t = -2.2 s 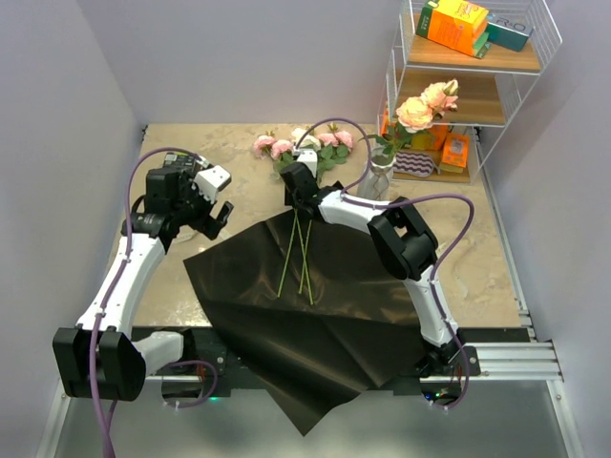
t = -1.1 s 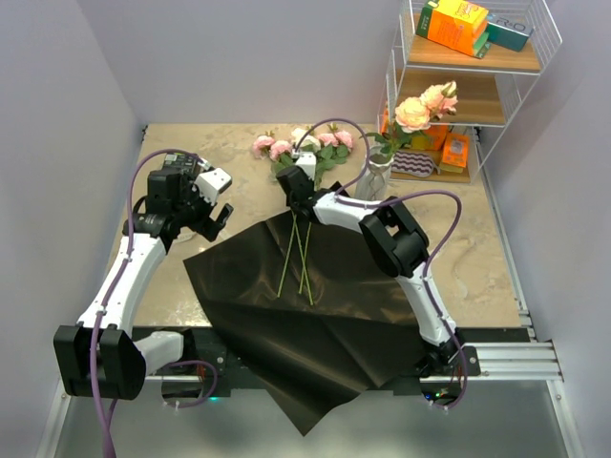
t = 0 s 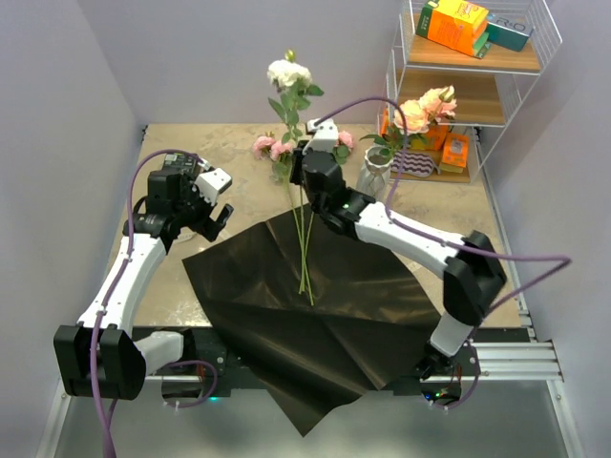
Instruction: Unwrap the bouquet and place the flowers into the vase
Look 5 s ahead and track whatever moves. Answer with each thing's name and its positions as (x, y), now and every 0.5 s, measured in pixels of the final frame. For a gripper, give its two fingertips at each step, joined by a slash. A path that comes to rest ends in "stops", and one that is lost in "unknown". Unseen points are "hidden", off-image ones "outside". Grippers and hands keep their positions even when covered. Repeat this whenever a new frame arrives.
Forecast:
white rose stem: (295, 149) (358, 67) (393, 38) (389, 42) (380, 50) (372, 71) (378, 90) (357, 115) (343, 130) (348, 134) (348, 134)
robot's right gripper: (296, 155)/(296, 155) (359, 54)/(360, 54) (389, 34)/(390, 34) (403, 31)/(404, 31) (394, 41)/(395, 41) (377, 84)/(378, 84) (377, 109)/(394, 110) (371, 144)/(397, 147) (336, 204)/(360, 200) (295, 240)/(313, 231) (243, 219)/(278, 203)

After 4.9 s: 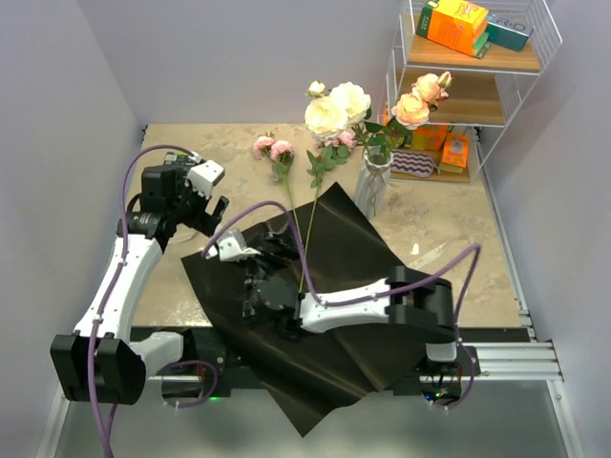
white rose stem: (348, 134) (347, 134) (340, 118) (341, 125) stops
pink rose stem: (287, 202) (287, 202) (287, 202) (287, 202) (287, 203) (282, 204) (282, 167) (282, 131) (335, 73) (412, 29) (441, 32)
robot's left gripper: (191, 199)/(220, 218) (177, 196)/(208, 209) (181, 189)/(212, 204) (183, 189)/(214, 204) (184, 190)/(215, 205) (184, 190)/(214, 205) (146, 168)/(181, 176) (148, 170)/(182, 177) (154, 177)/(186, 183) (157, 178)/(189, 186) (165, 181)/(194, 192)
robot's right gripper: (260, 230)/(290, 219) (253, 203)/(286, 187) (279, 228)/(300, 217) (285, 220)/(304, 212) (282, 211)/(293, 207) (287, 208)/(287, 208) (279, 207)/(279, 207) (279, 171)/(279, 171) (324, 99)/(324, 99) (442, 25)/(442, 25) (441, 33)/(441, 33)

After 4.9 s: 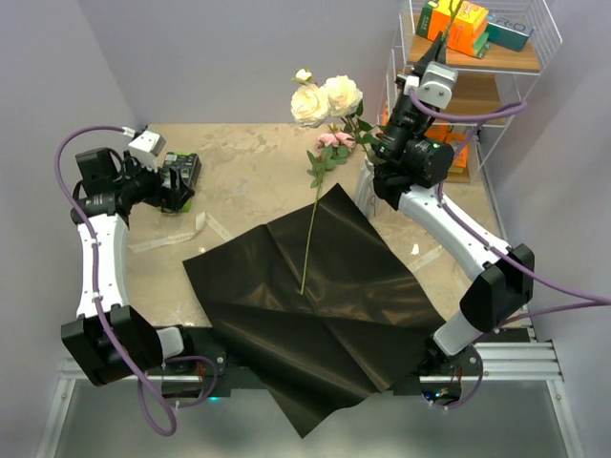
pink rose stem: (445, 31) (423, 42) (415, 58) (444, 107) stops
robot's left gripper: (164, 180)/(193, 191) (169, 185)/(196, 195) (169, 185)/(196, 196) (170, 185)/(197, 196) (170, 186)/(197, 198) (173, 186)/(199, 198) (173, 189)/(199, 201) (173, 190)/(199, 202) stops
robot's right gripper: (443, 32)/(444, 32) (413, 48)/(413, 48) (410, 72)/(411, 72) (401, 74)/(434, 80) (361, 92)/(394, 84) (333, 85)/(368, 62) (266, 234)/(279, 214) (287, 233)/(304, 223) (290, 213)/(308, 208) (295, 215)/(311, 212) (300, 212)/(316, 211)

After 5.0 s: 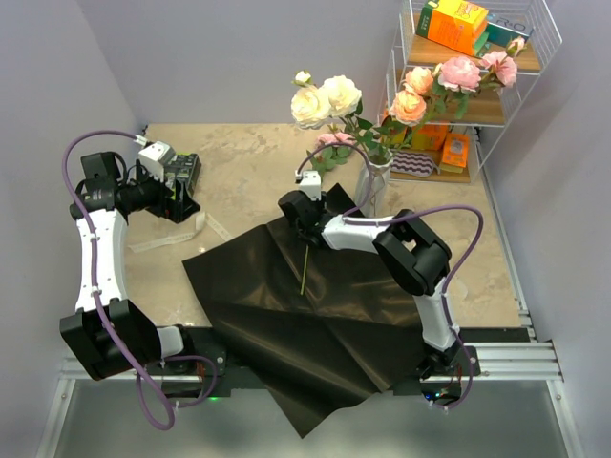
white rose stem: (341, 126) (341, 126) (341, 126) (341, 126) (341, 126) (341, 126) (341, 126) (341, 126) (355, 129) (375, 132) (394, 136)
leafy pink rose stem: (320, 194) (320, 194) (309, 197) (287, 206) (266, 191) (266, 218) (266, 225) (266, 232) (261, 188) (254, 127) (247, 66)
robot's right gripper: (300, 212)/(316, 211) (303, 214)/(316, 214) (306, 215)/(307, 215) (299, 230)/(300, 229) (282, 225)/(283, 225) (285, 243)/(285, 243) (271, 253)/(281, 244) (266, 240)/(271, 235) (268, 235)/(268, 235) (252, 164)/(253, 164) (246, 75)/(247, 74)

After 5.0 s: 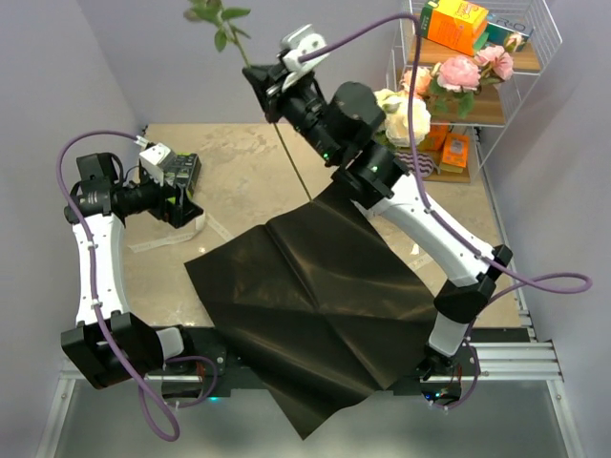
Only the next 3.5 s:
white rose stem: (395, 136) (346, 141) (341, 124) stops
leafy pink rose stem: (246, 62) (332, 54) (423, 57) (392, 54) (408, 63) (402, 73) (392, 84) (377, 94)
robot's right gripper: (247, 67)/(248, 66) outside (420, 23)/(421, 23) (394, 29)/(395, 29) (410, 38)/(411, 38) (404, 56)/(405, 57) (395, 75)/(396, 75) (369, 94)/(400, 93)

